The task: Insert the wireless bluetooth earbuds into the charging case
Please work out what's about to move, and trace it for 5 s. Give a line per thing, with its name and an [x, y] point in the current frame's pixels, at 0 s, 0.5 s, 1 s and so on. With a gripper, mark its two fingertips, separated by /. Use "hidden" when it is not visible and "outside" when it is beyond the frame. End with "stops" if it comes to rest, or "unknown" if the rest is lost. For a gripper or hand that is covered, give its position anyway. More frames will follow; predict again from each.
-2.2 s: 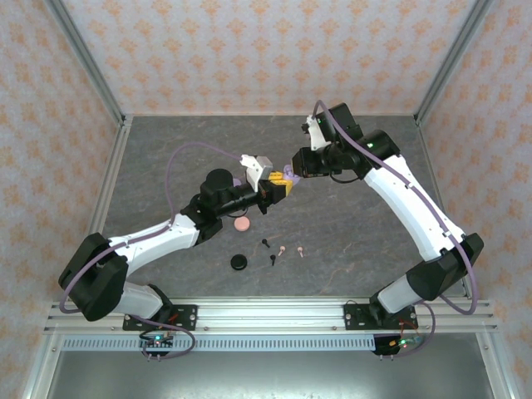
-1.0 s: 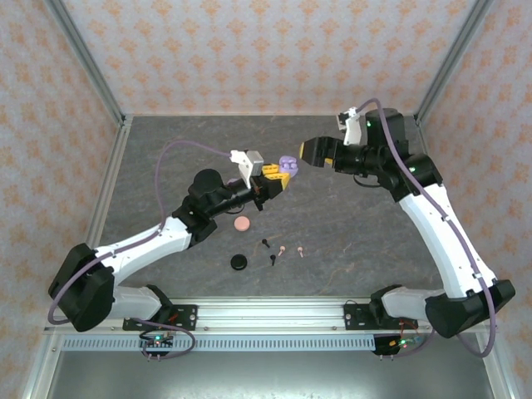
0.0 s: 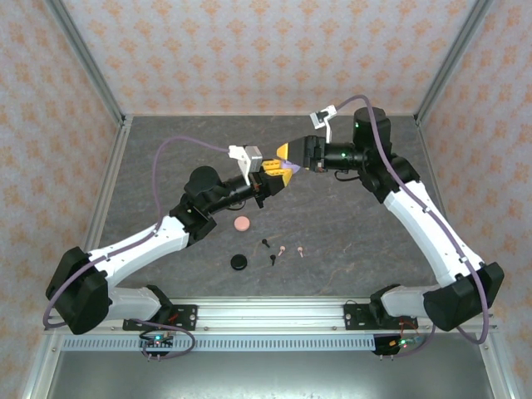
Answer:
purple charging case: [290, 166] [288, 164] [286, 161] [277, 155] hidden hidden [267, 185] hidden hidden hidden hidden
robot's left gripper: [288, 166]/[290, 169] [289, 167]/[291, 170] [288, 169]/[290, 172] [266, 159]/[269, 159] [268, 179]/[271, 179] [263, 187]/[272, 184] [251, 173]/[265, 168] [206, 170]/[221, 161] [172, 191]/[187, 178] [167, 197]/[180, 183] [167, 197]/[181, 183]
robot's right gripper: [278, 153]/[286, 157] [281, 156]/[290, 155] [294, 152]/[309, 153] [323, 155]/[349, 161] [322, 158]/[348, 165] [321, 160]/[348, 167] [309, 174]/[334, 181] [274, 204]/[298, 189] [239, 222]/[259, 205] [231, 226]/[252, 210] [242, 230]/[264, 215]

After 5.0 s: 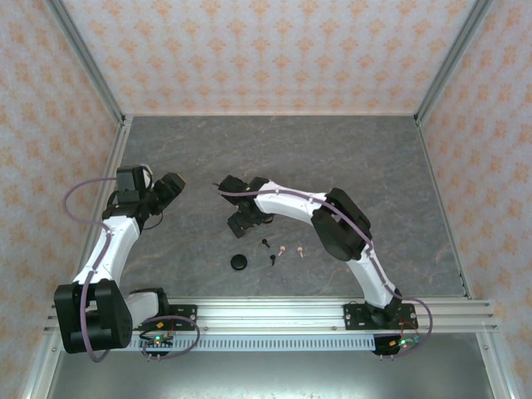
pink charging case: hidden hidden [246, 220] [246, 220] [247, 219] hidden hidden hidden hidden [265, 169] [264, 166]
robot's left gripper: [167, 197]/[181, 183] [167, 197]/[181, 183] [168, 198]/[181, 184] [167, 198]/[181, 184] [168, 199]/[182, 184] [191, 180]/[203, 170] [231, 166]/[241, 166] [252, 177]/[261, 178] [260, 178]/[263, 178] [262, 177]/[264, 178] [260, 171]/[261, 172]
robot's right gripper: [242, 229]/[264, 214] [252, 230]/[275, 216] [240, 224]/[262, 209] [240, 226]/[256, 214] [242, 224]/[253, 217] [251, 198]/[261, 188] [259, 181]/[266, 167] [259, 180]/[266, 165] [260, 181]/[267, 166] [260, 190]/[274, 162] [279, 183]/[300, 161]

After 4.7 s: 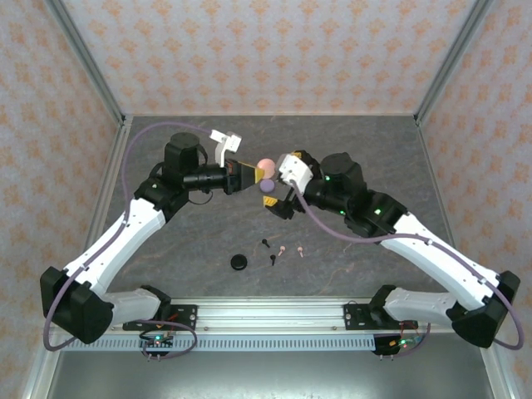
pink charging case: [265, 169] [263, 165] [262, 161] [261, 163] [258, 166] [252, 172] [250, 175] [250, 176] [251, 175] [252, 175] [262, 180]
pink earbud: [282, 250] [282, 250] [282, 250] [282, 250] [282, 250] [282, 250] [282, 250] [282, 250] hidden hidden [281, 178]
robot's left gripper: [260, 172]/[262, 173] [259, 168]/[260, 169] [258, 166]/[259, 167] [258, 167]/[259, 168] [255, 171]/[256, 172] [246, 178]/[248, 179] [245, 181]/[247, 182] [245, 181]/[247, 183] [245, 182]/[247, 183] [246, 181]/[248, 182] [256, 183]/[258, 184]
robot's right gripper: [267, 196]/[285, 162] [277, 170]/[296, 157] [268, 159]/[284, 152] [269, 149]/[285, 144] [285, 160]/[303, 156] [282, 217]/[296, 218] [281, 243]/[291, 244] [280, 249]/[288, 249] [281, 249]/[285, 249] [282, 218]/[285, 218] [287, 180]/[290, 179]

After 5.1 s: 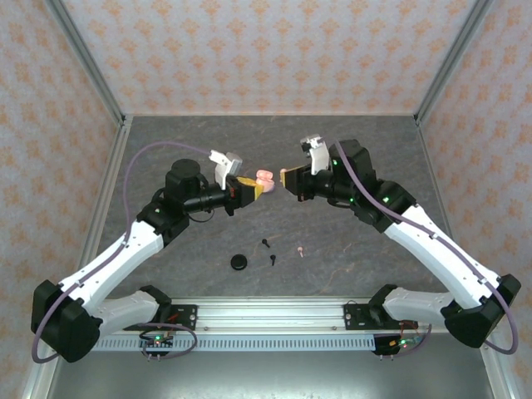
pink charging case: [264, 181] [266, 181] [266, 181] [266, 182] [266, 182] [266, 180] [266, 178] [264, 173] [261, 171] stops
pink earbud: [281, 178] [264, 178] [264, 179] [264, 180] [263, 181] [263, 181] hidden [262, 173] [259, 171] stops
robot's left gripper: [260, 186]/[261, 187] [262, 187]/[263, 188] [262, 186]/[263, 188] [262, 186]/[263, 188] [262, 186]/[263, 188] [262, 185]/[263, 186] [263, 183]/[264, 185] [260, 179]/[261, 180] [255, 176]/[256, 178] stops
robot's right gripper: [284, 175]/[286, 174] [269, 174]/[271, 173] [268, 175]/[271, 173] [269, 175]/[272, 174] [268, 179]/[272, 177] [265, 178]/[269, 176] [262, 177]/[269, 173] [295, 163]/[308, 162] [303, 220]/[318, 220] [296, 244]/[306, 243] [296, 250]/[304, 248]

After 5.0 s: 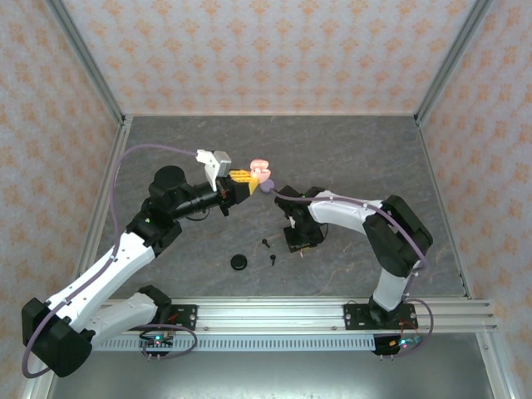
pink charging case: [260, 171] [260, 172] [265, 169] [269, 168] stops
pink earbud: [257, 171] [257, 172] [262, 169] [266, 168] [267, 170] [269, 171] [269, 171] [270, 170] [268, 171] hidden hidden
pink earbud: [300, 251] [299, 251] hidden hidden hidden [275, 170] [275, 170] [277, 170] hidden hidden hidden
robot's left gripper: [255, 177]/[256, 179] [255, 177]/[256, 179] [256, 174]/[258, 176] [267, 174]/[268, 176] stops
robot's right gripper: [296, 250]/[304, 248] [297, 249]/[302, 248] [293, 190]/[298, 190] [282, 154]/[286, 155] [278, 154]/[283, 155] [278, 162]/[282, 162] [276, 164]/[281, 165] [280, 156]/[296, 159] [268, 165]/[285, 167] [263, 159]/[273, 159] [270, 160]/[279, 155]

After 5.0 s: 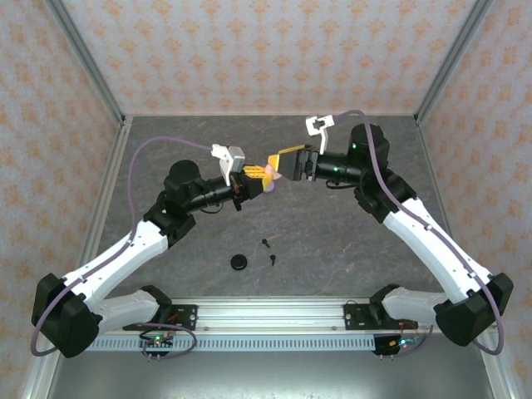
pink charging case: [272, 171] [262, 167] [252, 180] [242, 196] [236, 206] stops
robot's left gripper: [269, 173]/[270, 175] [263, 175]/[265, 177] [242, 190]/[243, 190] [235, 207]/[237, 206] [226, 209]/[238, 207] [210, 191]/[229, 189] [198, 214]/[216, 202] [193, 220]/[210, 206] [189, 221]/[207, 206] [187, 224]/[205, 210] [186, 224]/[205, 210]
robot's right gripper: [270, 160]/[279, 155] [295, 151]/[316, 152] [315, 155]/[340, 161] [320, 154]/[346, 160] [320, 158]/[345, 166] [294, 185]/[321, 187] [255, 248]/[280, 232] [236, 267]/[254, 247] [236, 270]/[248, 253] stops

